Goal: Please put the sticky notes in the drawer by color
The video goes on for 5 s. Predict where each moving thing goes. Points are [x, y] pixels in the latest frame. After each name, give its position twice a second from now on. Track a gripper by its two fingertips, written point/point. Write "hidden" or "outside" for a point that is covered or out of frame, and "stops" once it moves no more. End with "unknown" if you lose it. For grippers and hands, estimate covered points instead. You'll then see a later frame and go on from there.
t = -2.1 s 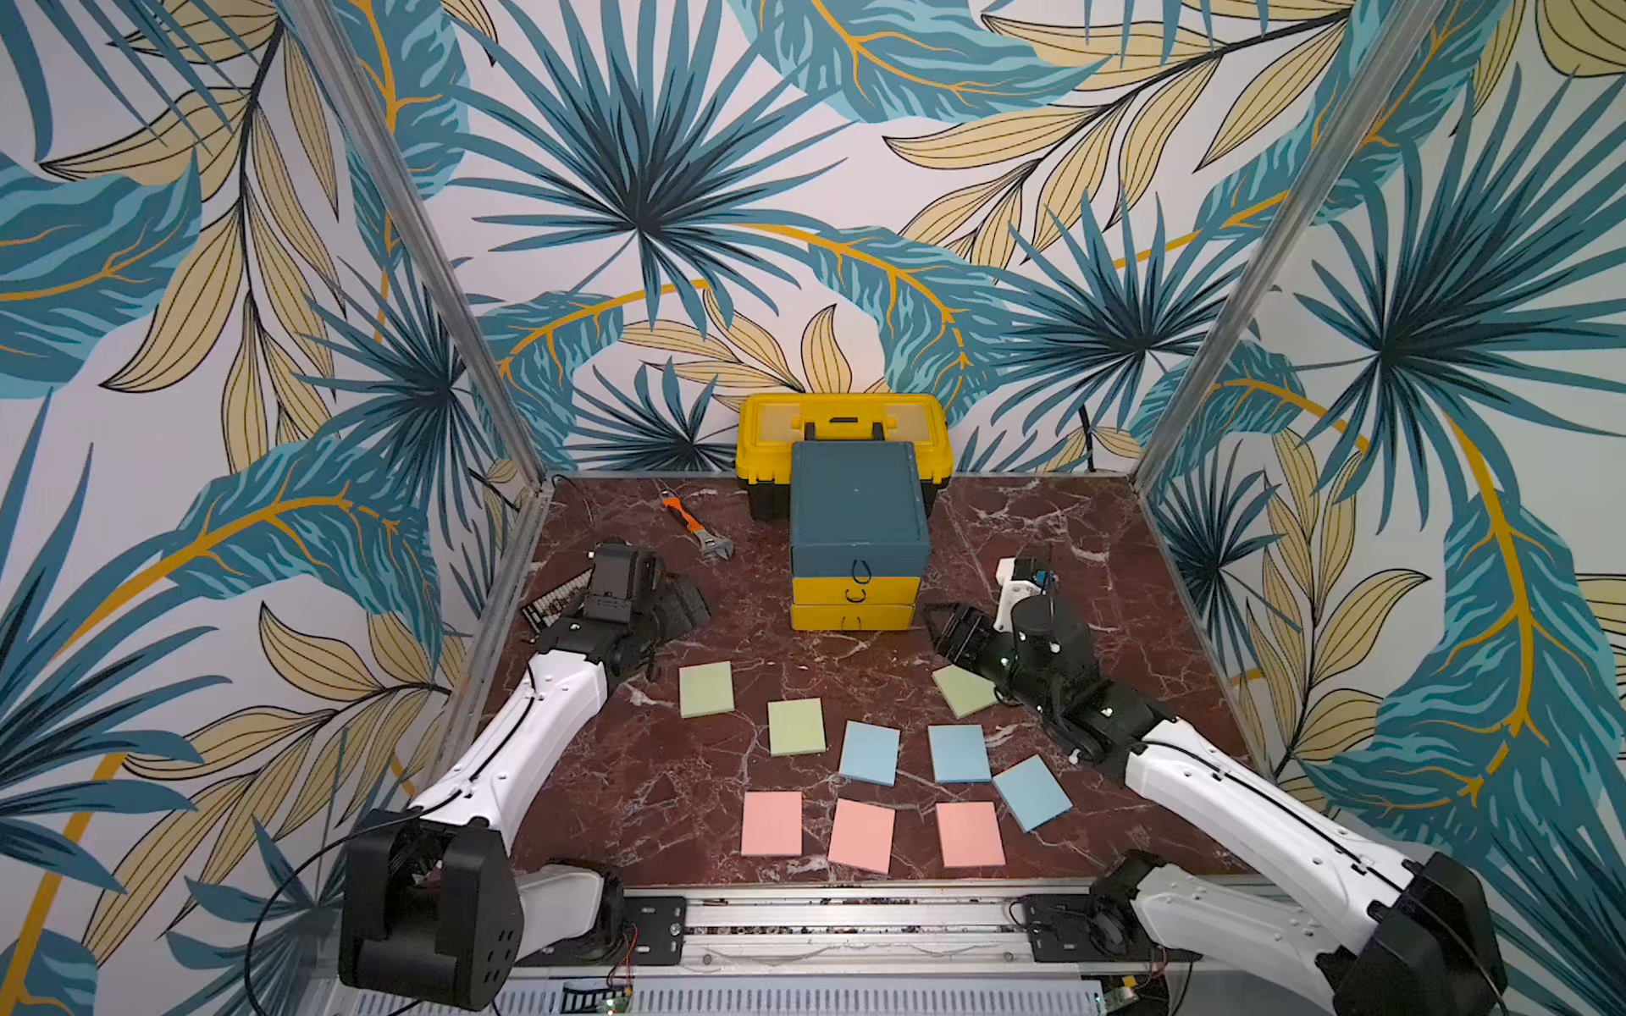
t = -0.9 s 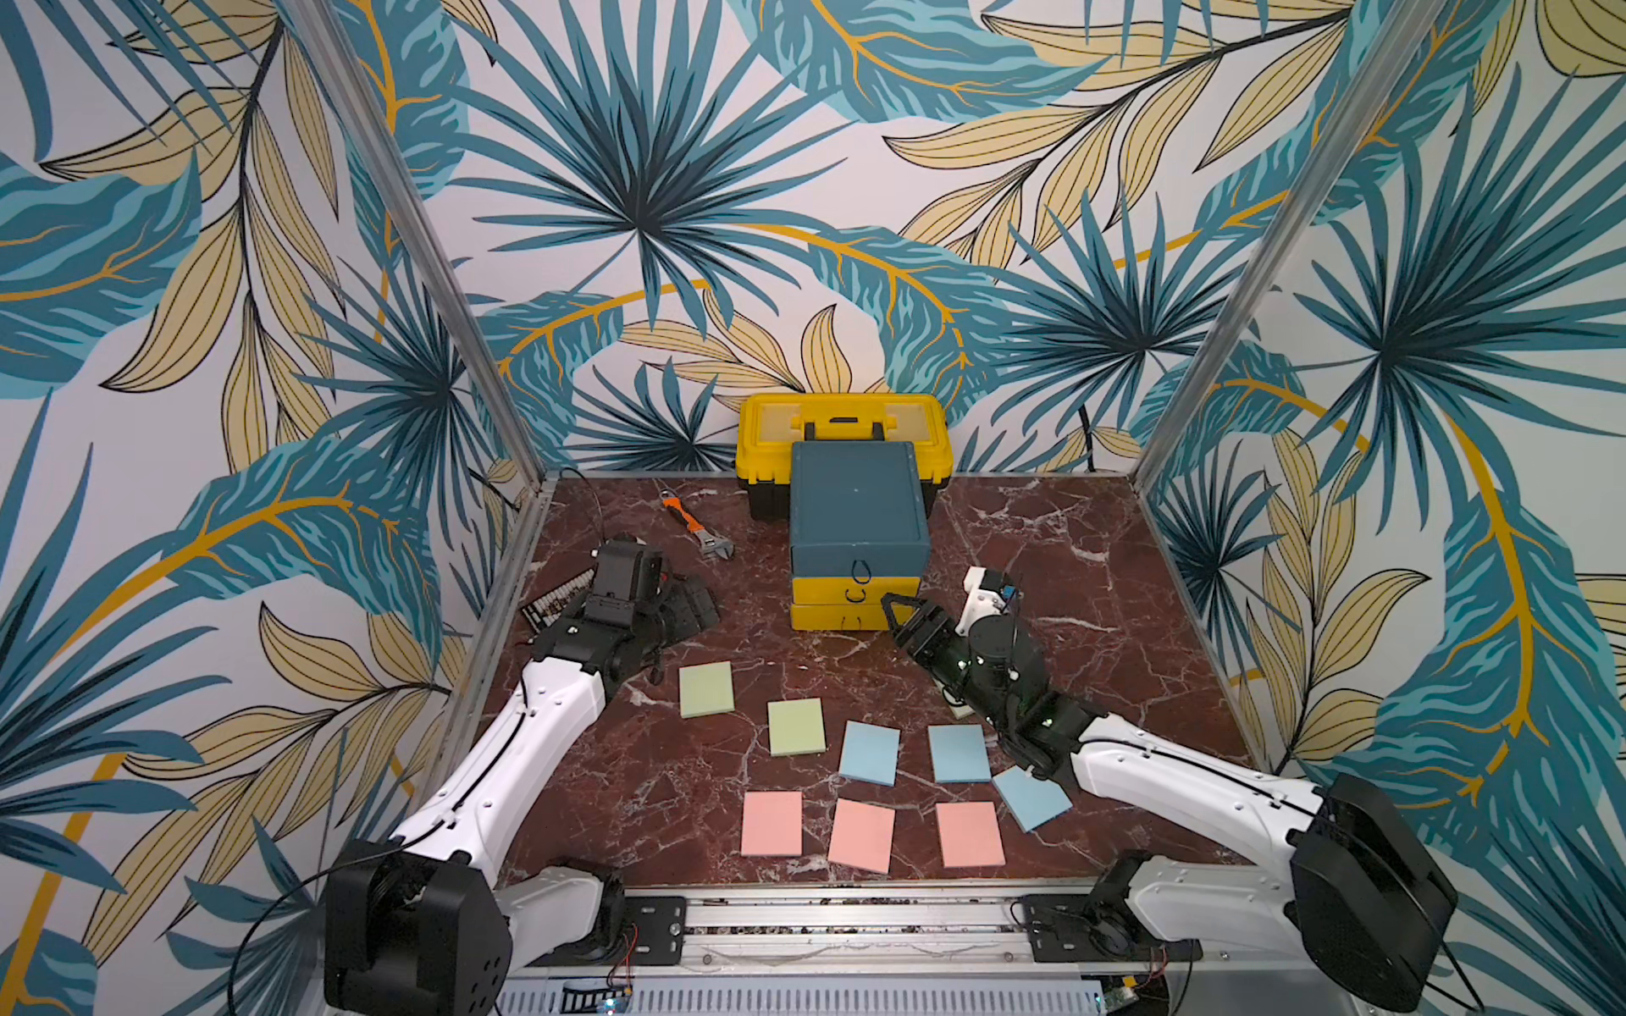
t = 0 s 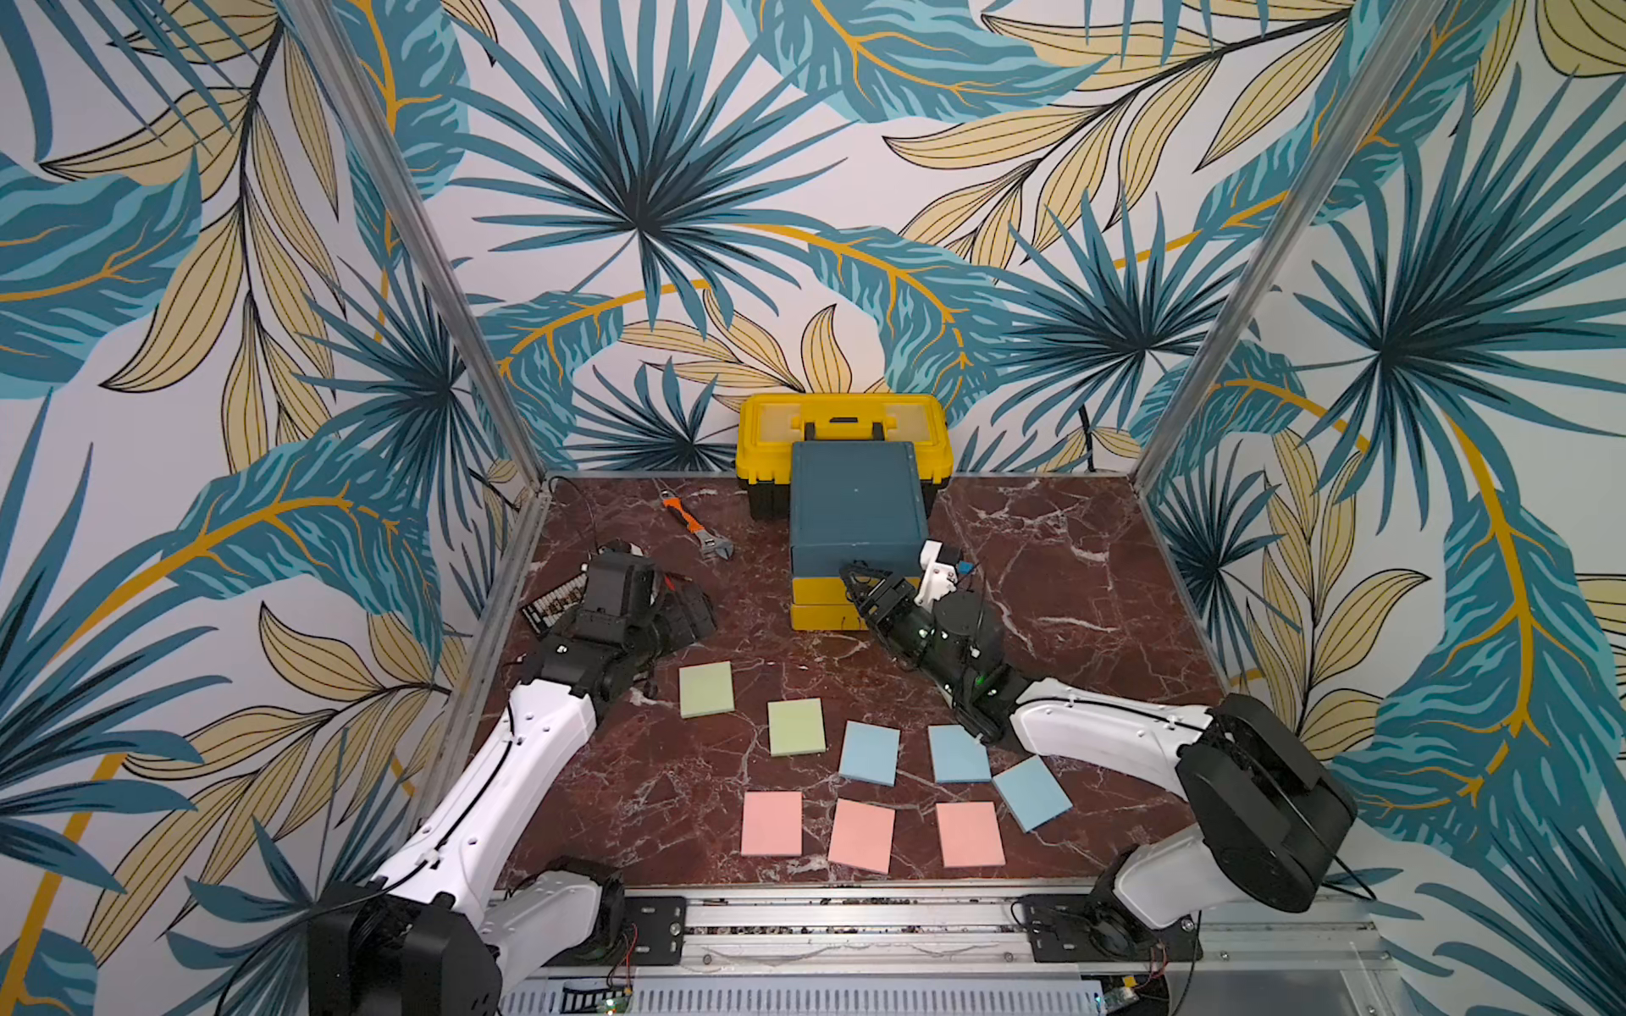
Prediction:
teal drawer with loop handle: [859, 559] [859, 559] [859, 559] [857, 559] [854, 559] [855, 563] [856, 568] [858, 575] [859, 586] [858, 597] [858, 606]
right gripper: [846, 569]/[854, 597] [846, 567]/[856, 597] [851, 564]/[861, 592] [848, 562]/[857, 582] [846, 559]/[851, 571] [848, 567]/[853, 578] [851, 575]/[856, 585] [853, 589]/[858, 599] [855, 608]/[860, 618] [855, 624]/[860, 634] [856, 636]/[861, 647]

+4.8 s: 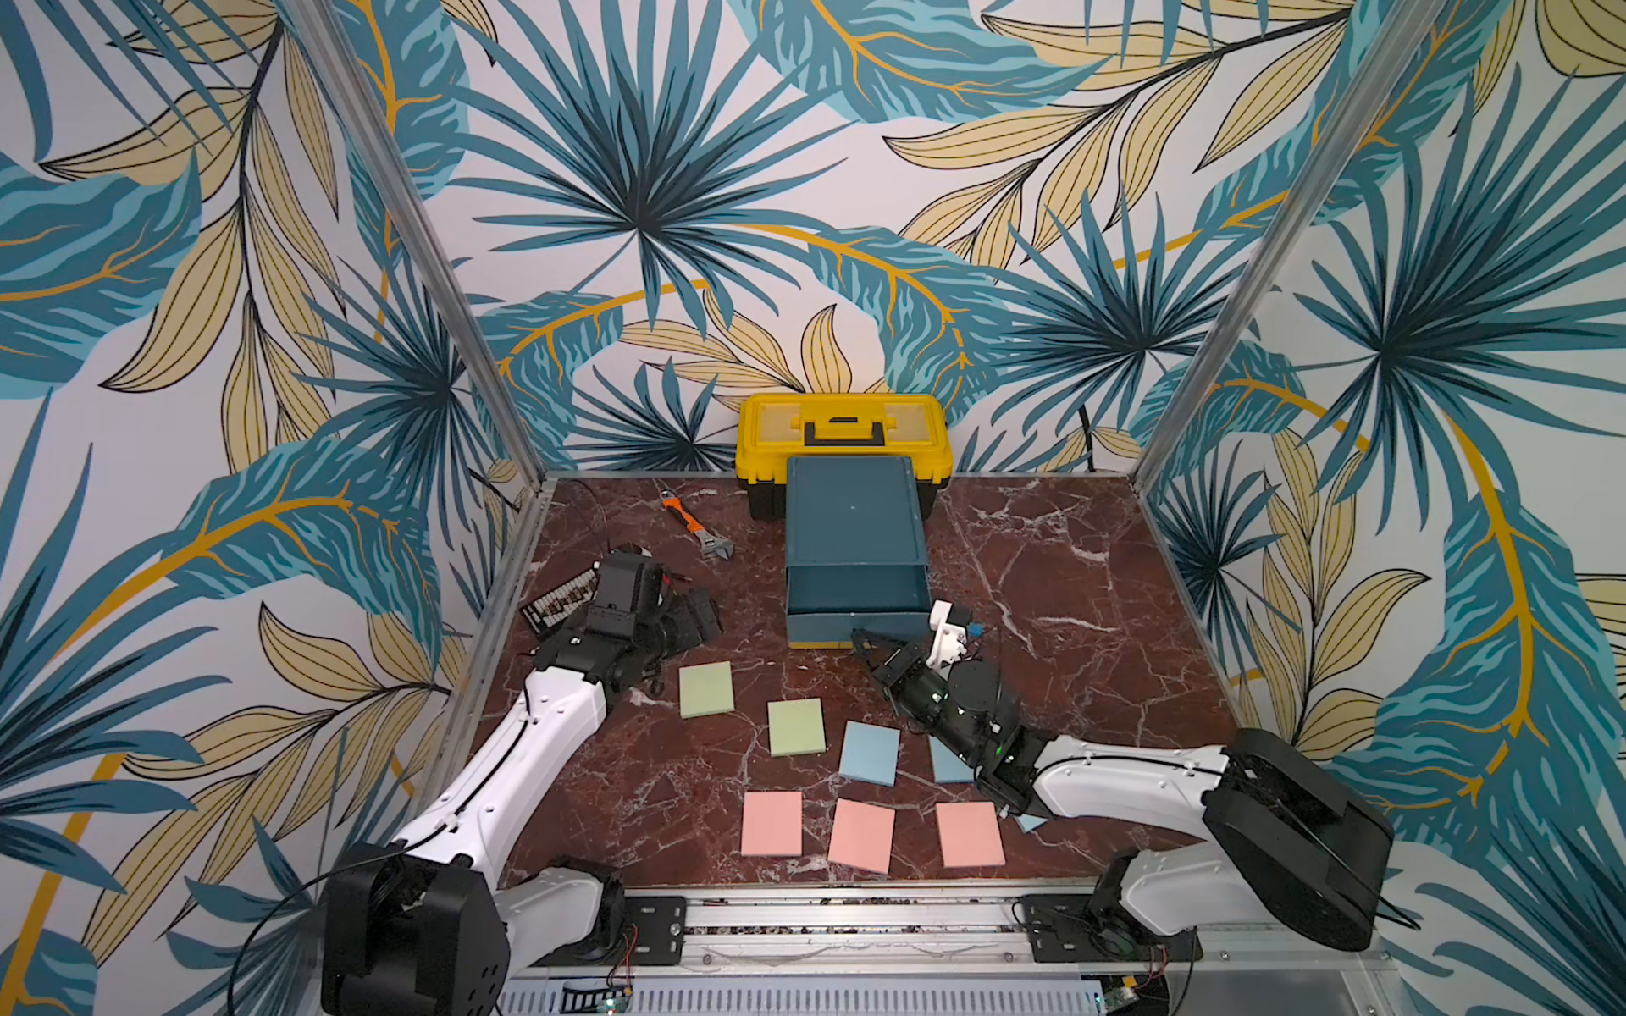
left gripper: [719, 627]/[704, 599] [724, 628]/[710, 601] [748, 636]/[736, 611] [776, 643]/[767, 617] [787, 641]/[779, 617] [788, 638]/[780, 615] [788, 638]/[780, 615] [790, 638]/[782, 615] [786, 638]/[778, 615] [782, 636]/[772, 611] [774, 640]/[763, 613]
right gripper: [854, 632]/[859, 643] [859, 643]/[864, 653] [863, 647]/[868, 657] [860, 644]/[865, 654] [859, 644]/[864, 654] [859, 648]/[864, 658] [859, 652]/[864, 662] [861, 659]/[866, 670] [859, 660]/[866, 677] [907, 683]/[916, 713] [934, 688]/[943, 731]

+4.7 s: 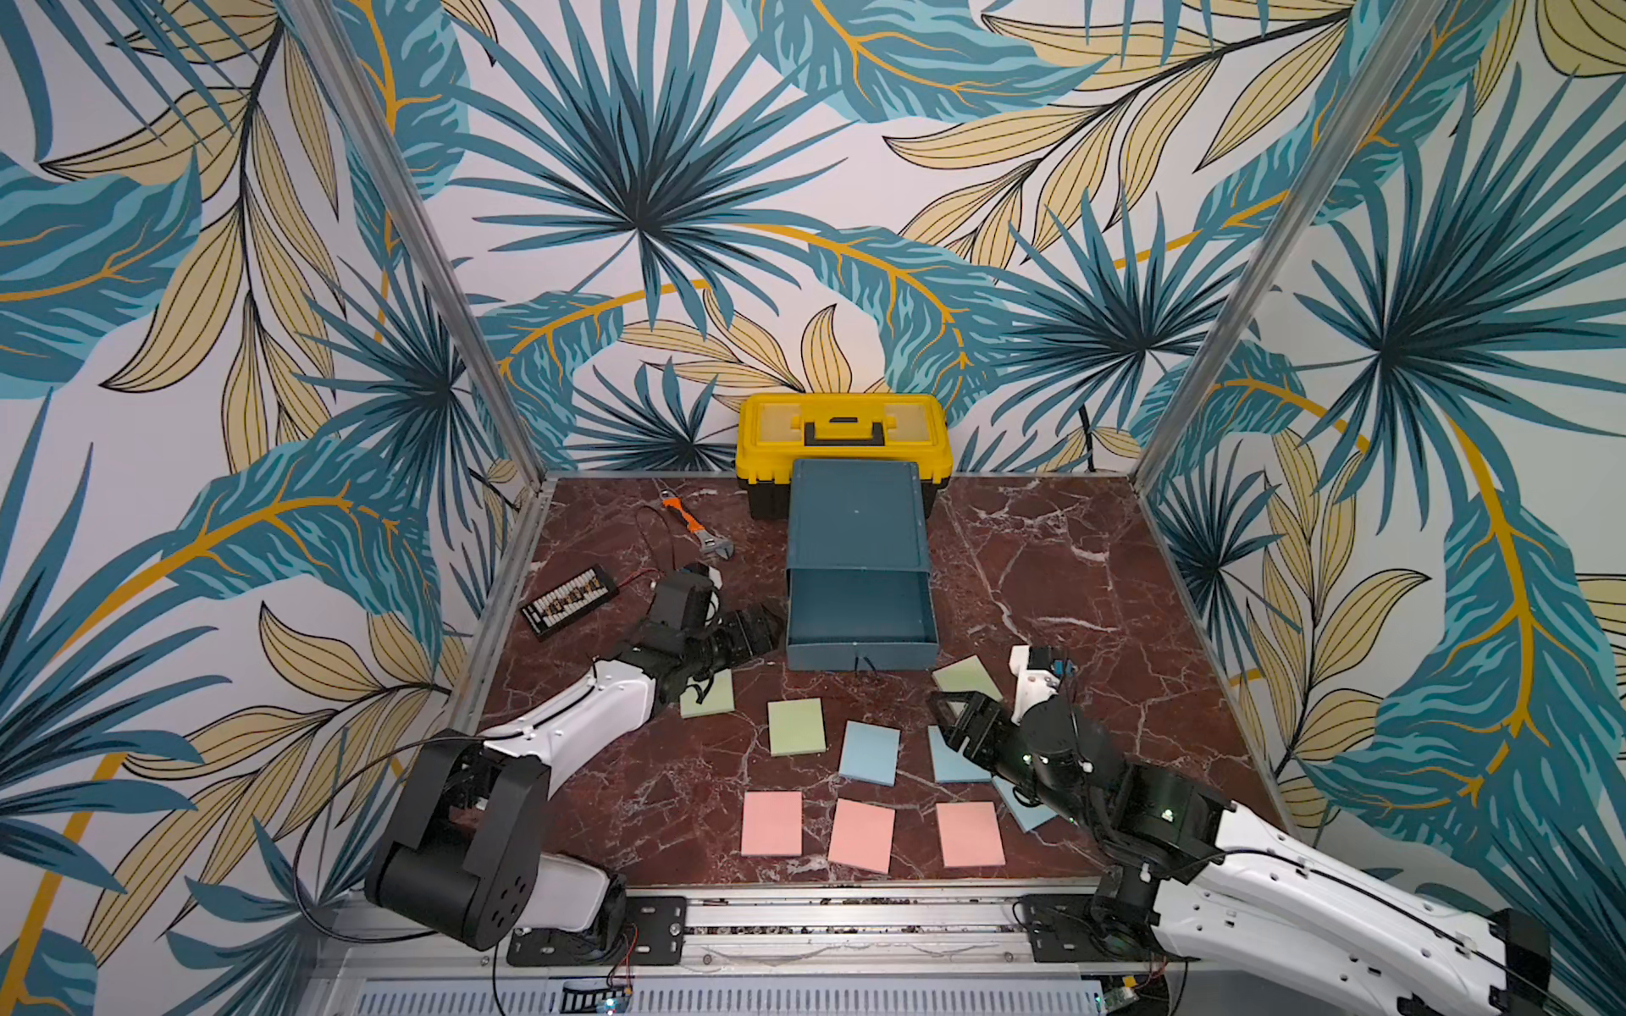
green sticky note pad: [966, 686] hidden hidden hidden hidden [966, 686] [969, 685] [971, 683] hidden [926, 572] [869, 582]
left gripper: [780, 635]/[770, 610] [769, 645]/[757, 616] [760, 651]/[747, 620] [753, 652]/[740, 622] stops
right gripper: [932, 696]/[943, 732] [936, 682]/[944, 730] [937, 674]/[945, 727] [936, 675]/[945, 721] [936, 675]/[963, 712] [938, 674]/[988, 701] [941, 675]/[994, 695] [951, 657]/[991, 683] [959, 602]/[969, 644] [915, 555]/[919, 606] [860, 558]/[866, 611]

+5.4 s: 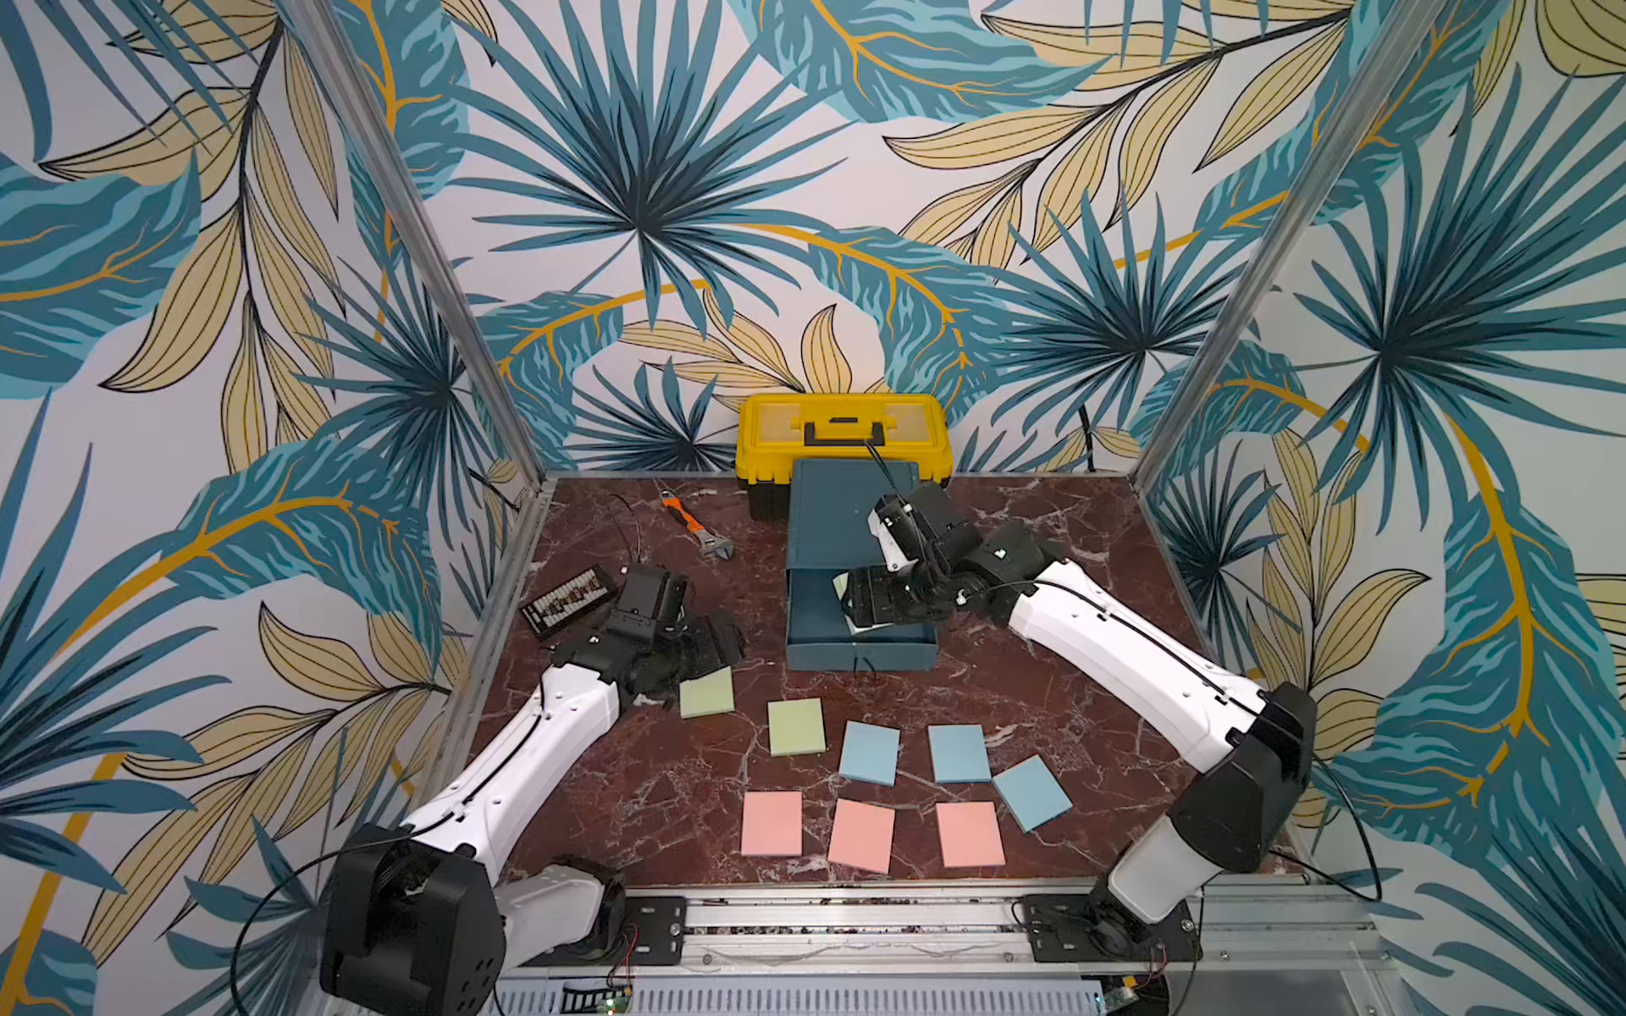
green sticky note pad: [706, 688] [706, 688] [706, 688] [706, 688] [706, 688] [706, 688] [704, 690] [706, 698] [704, 686] [701, 605] [746, 580]
left gripper: [744, 653]/[732, 620] [737, 662]/[706, 655] [733, 669]/[686, 680] [738, 673]/[679, 684] [743, 677]/[672, 688] [740, 678]/[673, 688] [733, 680]/[673, 690] [734, 686]/[673, 696] [732, 671]/[671, 681] [729, 589]/[668, 605] [772, 567]/[713, 580]
right gripper: [856, 574]/[864, 625] [853, 560]/[861, 611] [851, 554]/[859, 604] [852, 561]/[860, 611] [853, 568]/[861, 618] [852, 565]/[859, 618] [849, 564]/[857, 617] [851, 571]/[859, 622] [851, 571]/[859, 622] [869, 551]/[874, 602] [921, 557]/[924, 608]

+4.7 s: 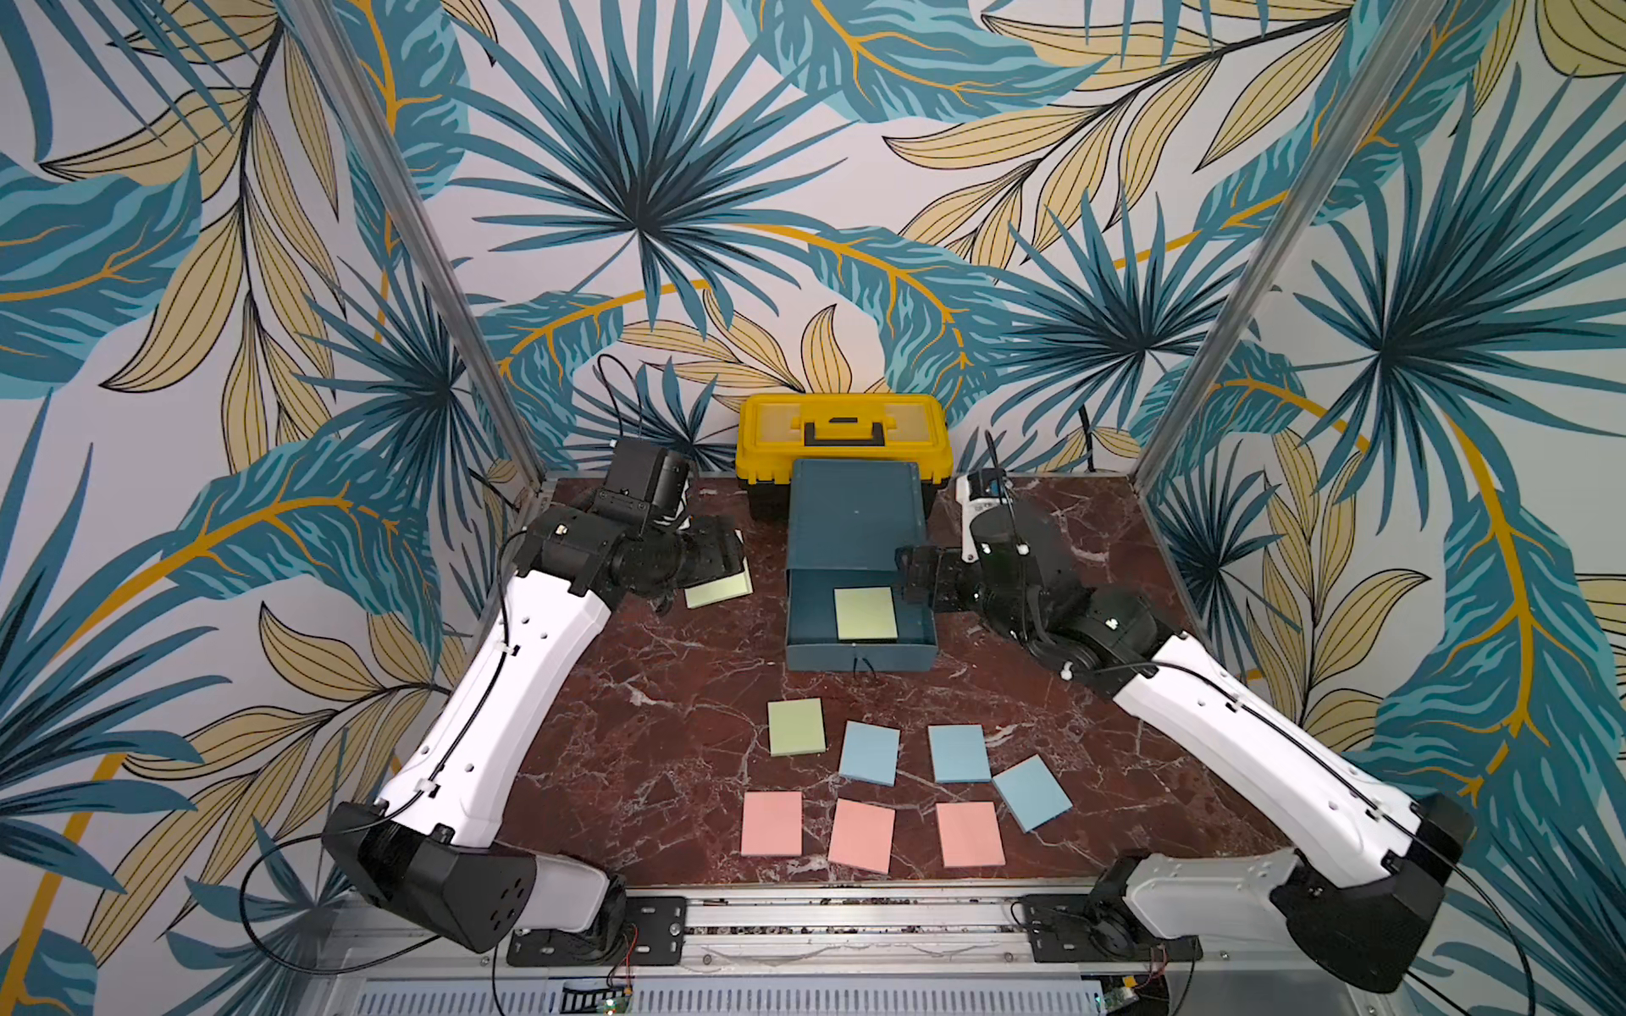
green sticky note pad: [716, 579] [771, 580] [826, 582] [846, 598] stops
left gripper: [742, 564]/[683, 582] [799, 570]/[739, 579] [856, 577]/[795, 577] [874, 593]/[813, 591] [871, 583]/[803, 580] [869, 574]/[794, 572] [875, 579]/[796, 579] [878, 583]/[799, 583] [878, 592]/[802, 589] [828, 601]/[763, 602] [785, 674]/[749, 655]
right gripper: [899, 551]/[905, 602] [940, 563]/[940, 613] [981, 574]/[976, 625] [981, 578]/[976, 629] [979, 580]/[976, 631] [978, 584]/[976, 633] [978, 587]/[976, 635] [974, 588]/[973, 637] [964, 589]/[966, 638] [956, 588]/[960, 636] [944, 587]/[947, 633]

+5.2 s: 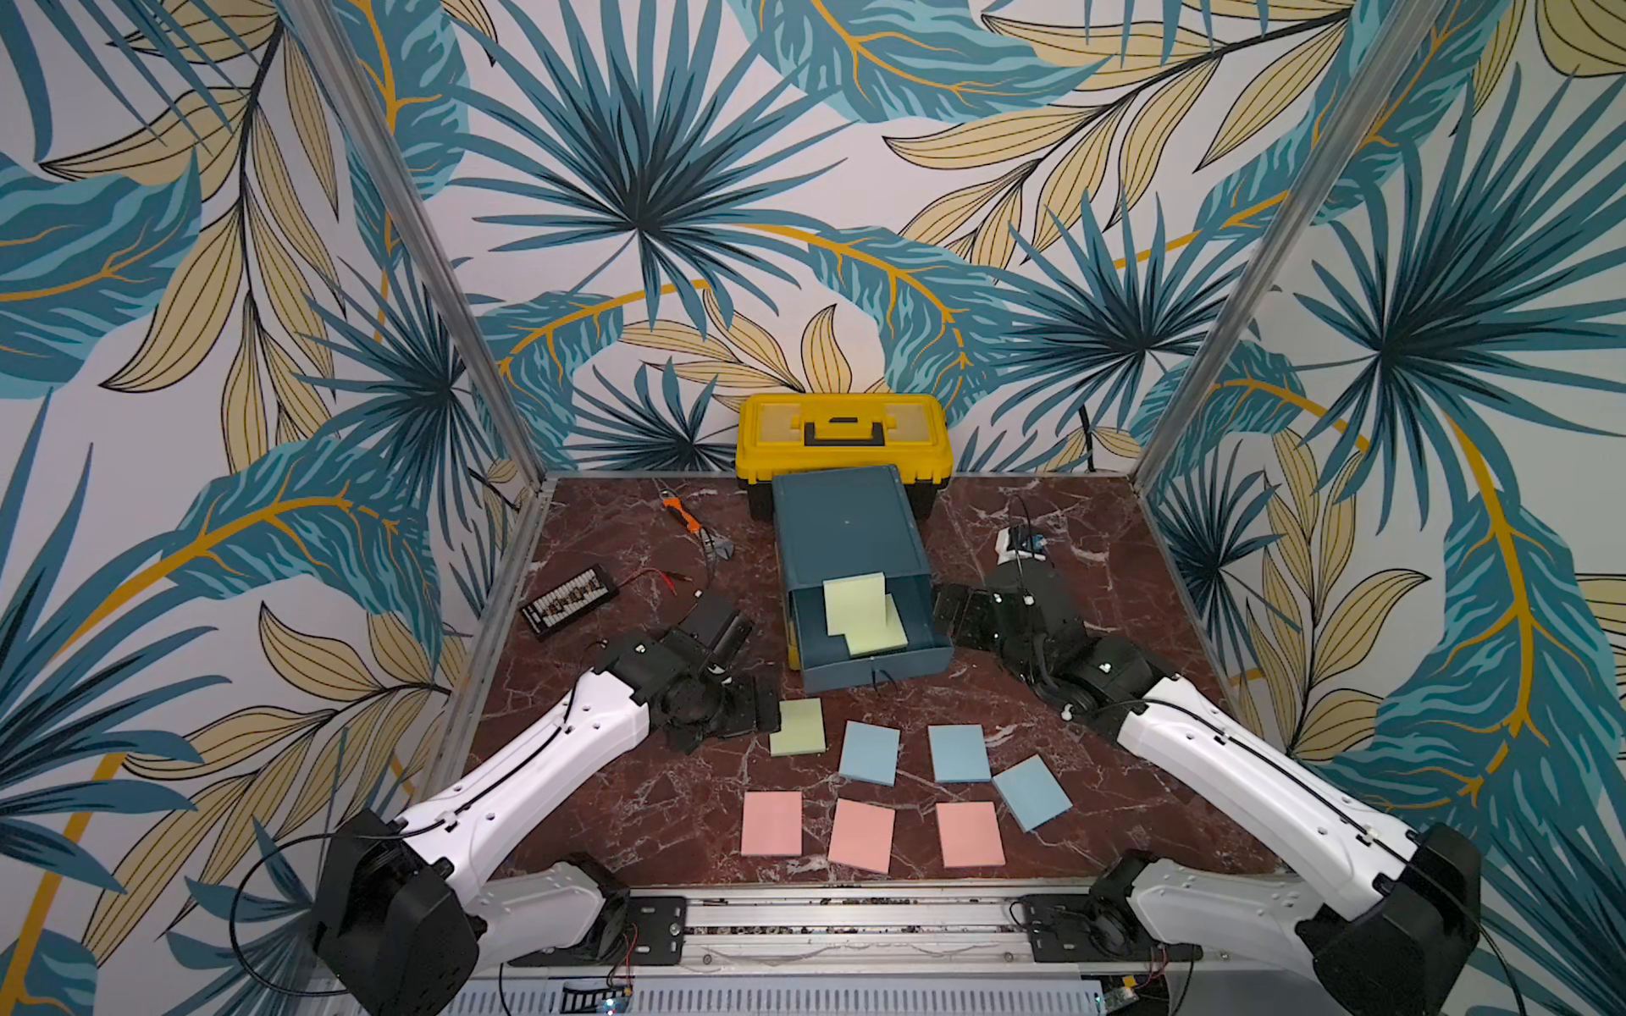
teal drawer with loop handle: [871, 630] [871, 630] [887, 630] [890, 630] [905, 630] stops
green sticky note pad: [874, 625] [874, 625] [889, 622] [893, 622] [907, 622] stops
green sticky note pad: [856, 605] [856, 605] [871, 602] [875, 602] [892, 605] stops
green sticky note pad: [795, 726] [795, 726] hidden hidden [795, 729] [787, 732] [773, 734] [765, 695] [807, 618] [858, 599] [877, 597]
left gripper: [777, 721]/[757, 686] [823, 747]/[816, 706] [826, 742]/[772, 737] [831, 736]/[767, 736] [828, 729]/[767, 734] [820, 732]/[759, 734] [804, 734]/[743, 736] [798, 693]/[736, 698] [840, 621]/[777, 624] [890, 605]/[827, 603] [907, 607]/[846, 599]
right gripper: [938, 587]/[940, 632] [930, 582]/[927, 627] [932, 574]/[927, 622] [935, 574]/[930, 622] [938, 572]/[932, 620] [938, 574]/[932, 622] [940, 574]/[932, 622] [954, 567]/[947, 613] [972, 565]/[967, 614] [983, 575]/[980, 623] [988, 582]/[983, 630]

